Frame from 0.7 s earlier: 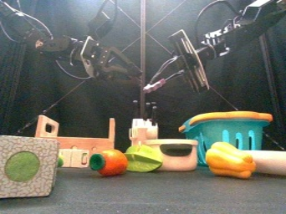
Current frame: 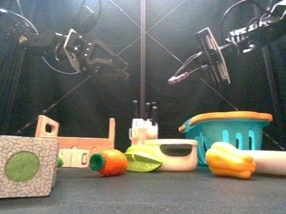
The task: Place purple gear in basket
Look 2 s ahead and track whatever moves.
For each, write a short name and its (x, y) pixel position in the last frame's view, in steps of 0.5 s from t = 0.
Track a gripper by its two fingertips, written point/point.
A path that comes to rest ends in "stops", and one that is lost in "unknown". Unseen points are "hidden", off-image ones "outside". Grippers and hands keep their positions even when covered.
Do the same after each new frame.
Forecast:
purple gear: (179, 78) (195, 88) (211, 109) hidden hidden
left gripper: (127, 65)/(128, 77) (106, 62)/(110, 74) (105, 61)/(109, 74) (104, 63)/(108, 76) (104, 63)/(108, 77)
right gripper: (172, 78)/(177, 80) (189, 88)/(194, 90) (205, 109)/(210, 110) (211, 119)/(217, 120) (213, 122)/(220, 122)

